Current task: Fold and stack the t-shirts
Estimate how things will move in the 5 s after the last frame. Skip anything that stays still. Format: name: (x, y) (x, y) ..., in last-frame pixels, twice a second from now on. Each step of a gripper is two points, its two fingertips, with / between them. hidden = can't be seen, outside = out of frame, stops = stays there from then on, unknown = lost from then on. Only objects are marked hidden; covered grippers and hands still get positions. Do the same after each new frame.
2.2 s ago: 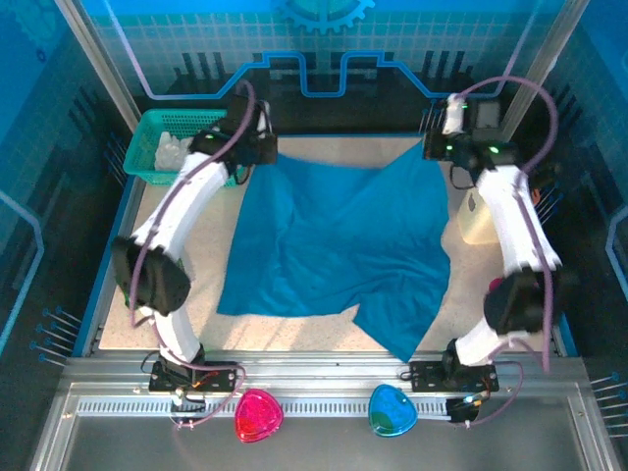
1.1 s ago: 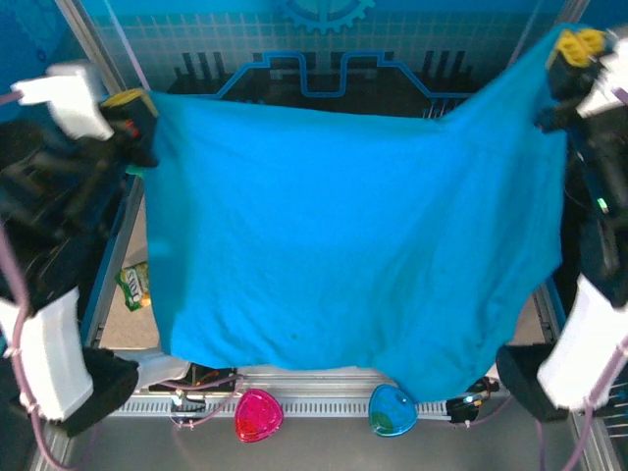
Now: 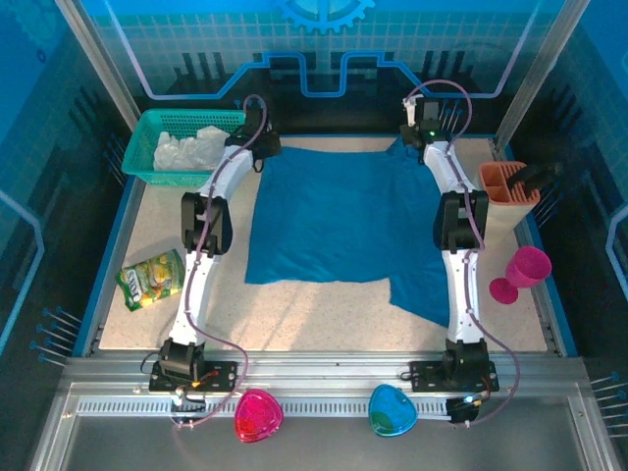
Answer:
teal t-shirt: (359, 222) (362, 221) (362, 227) (361, 234) stops
robot's left gripper: (269, 147)/(269, 147) (268, 150)/(268, 150) (264, 153)/(264, 153) (261, 171)/(261, 171) (258, 179)/(261, 178) (255, 174)/(270, 175) (254, 159)/(275, 160) (258, 164)/(279, 165) (258, 171)/(279, 173) stops
robot's right gripper: (413, 128)/(414, 128) (433, 121)/(434, 121) (439, 145)/(440, 145) (441, 169)/(442, 169) (444, 187)/(444, 187) (431, 215)/(447, 215) (422, 186)/(438, 186) (405, 184)/(417, 184) (401, 184)/(413, 185) (405, 186)/(406, 186) (402, 191)/(403, 191)

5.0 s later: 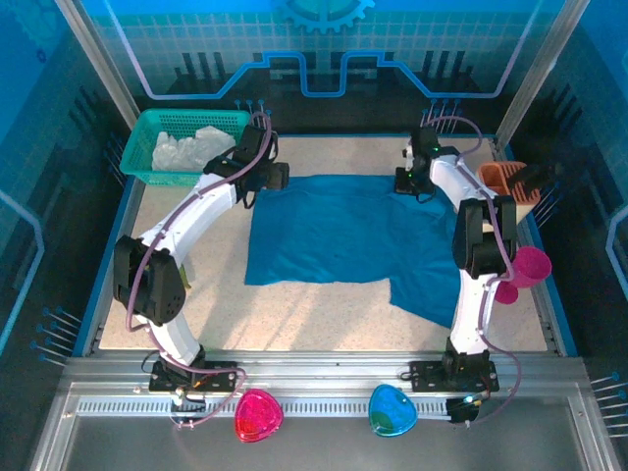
robot's left gripper: (258, 172)/(280, 175) (258, 174)/(280, 177) (258, 175)/(280, 177) (279, 181)/(294, 182) (272, 195)/(282, 193) (261, 194)/(272, 191) (271, 168)/(294, 165) (228, 210)/(249, 205) (229, 280)/(242, 272) (234, 279)/(244, 272) (244, 264)/(244, 264)
robot's right gripper: (402, 191)/(402, 191) (397, 213)/(397, 213) (386, 218)/(394, 219) (406, 190)/(416, 192) (424, 189)/(424, 189) (430, 187)/(430, 187) (423, 171)/(429, 174) (411, 181)/(420, 182) (405, 190)/(414, 191) (404, 196)/(413, 197) (408, 195)/(415, 195)

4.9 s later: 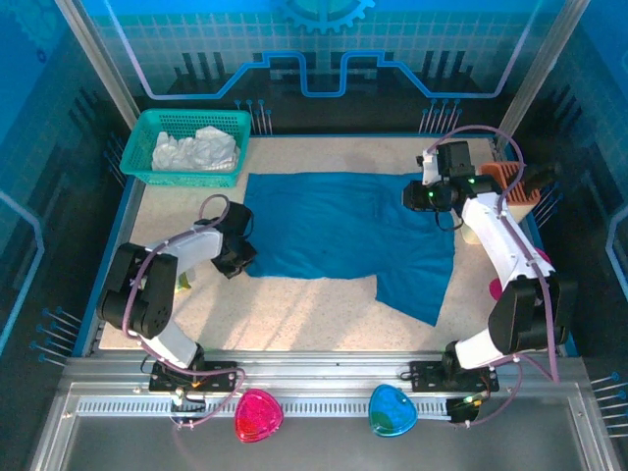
robot's left gripper: (241, 268)/(244, 266) (243, 264)/(243, 264) (242, 259)/(242, 259) (241, 257)/(241, 257) (240, 256)/(240, 255) (238, 254)/(238, 254) (229, 267)/(229, 267) (230, 257)/(231, 257) (233, 238)/(234, 238) (234, 236)/(240, 234) (219, 245)/(244, 238)
robot's right gripper: (406, 199)/(413, 199) (409, 199)/(426, 183) (424, 296)/(423, 280) (431, 332)/(427, 317) (432, 325)/(430, 315) (430, 313)/(430, 312) (443, 299)/(443, 298) (423, 234)/(423, 234) (421, 200)/(422, 199) (416, 202)/(416, 202) (412, 194)/(422, 185)

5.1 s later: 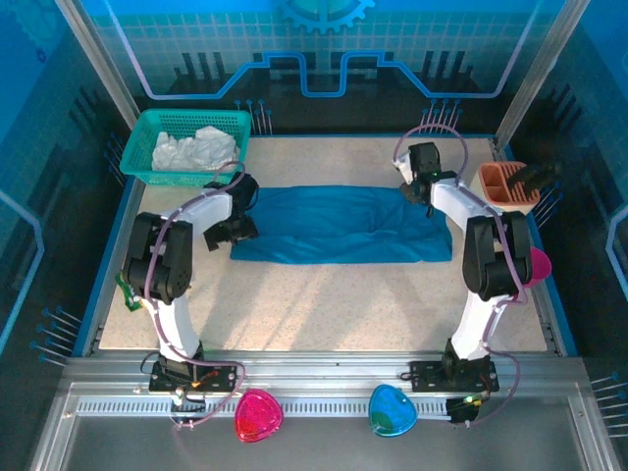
teal t-shirt: (342, 224) (342, 224) (342, 224) (342, 224) (342, 224) (342, 224) (342, 224) (341, 224) (341, 222) (336, 216) (331, 231)
robot's left gripper: (217, 246)/(244, 239) (202, 236)/(234, 226) (195, 235)/(227, 224) (195, 237)/(227, 225) (207, 248)/(236, 239) (239, 250)/(245, 249) (244, 233)/(247, 232) (258, 178)/(270, 177) (274, 189)/(283, 189) (270, 217)/(279, 217) (278, 266)/(289, 266)
robot's right gripper: (412, 191)/(424, 183) (403, 209)/(416, 212) (390, 231)/(399, 236) (380, 216)/(385, 219) (365, 202)/(373, 207) (366, 193)/(374, 197) (382, 225)/(390, 228) (397, 236)/(401, 238) (402, 242)/(403, 243) (393, 209)/(393, 209) (371, 183)/(371, 183)

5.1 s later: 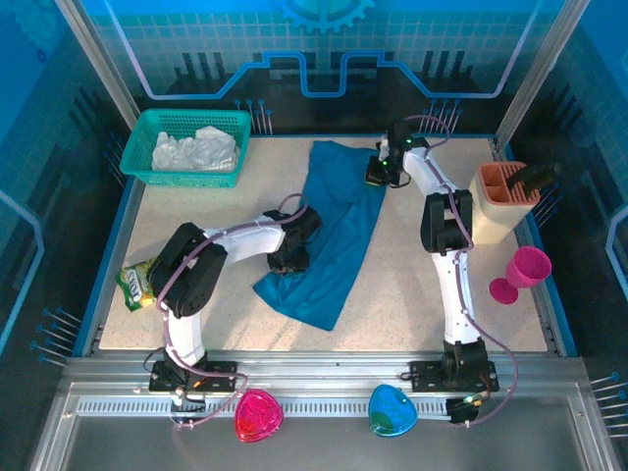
robot's left gripper: (285, 272)/(296, 271) (296, 289)/(315, 286) (277, 293)/(298, 289) (273, 299)/(293, 294) (278, 240)/(307, 236) (277, 188)/(311, 212) (289, 262)/(291, 295) (286, 299)/(278, 327) (292, 306)/(283, 332) (287, 316)/(281, 331) (285, 317)/(285, 317)
robot's right gripper: (366, 183)/(367, 183) (339, 184)/(340, 184) (345, 185)/(345, 185) (356, 182)/(356, 182) (358, 170)/(362, 171) (372, 200)/(389, 183) (361, 315)/(358, 290) (360, 342)/(356, 319) (363, 339)/(362, 318) (360, 335)/(360, 319) (360, 329)/(360, 328)

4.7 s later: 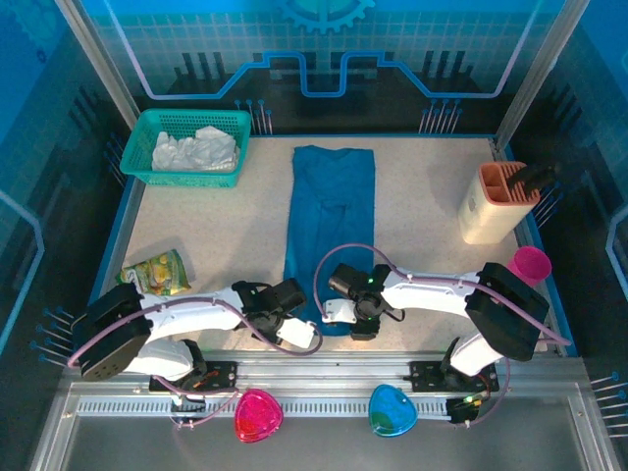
teal t-shirt: (329, 242) (332, 242) (332, 233) (333, 223) (334, 216) stops
robot's left gripper: (284, 325)/(282, 329) (281, 312)/(281, 312) (283, 280)/(283, 280) (299, 219)/(299, 220) (300, 213)/(300, 213) (298, 199)/(300, 216) (275, 167)/(286, 184) (285, 222)/(286, 247) (293, 252)/(288, 275) (297, 255)/(291, 275) (299, 258)/(299, 258)
robot's right gripper: (360, 333)/(360, 320) (366, 332)/(366, 331) (365, 289)/(365, 288) (367, 243)/(368, 242) (369, 229)/(369, 228) (365, 227)/(373, 218) (372, 209)/(385, 200) (367, 267)/(370, 247) (366, 282)/(368, 261) (367, 283)/(368, 265) (364, 265)/(364, 264)

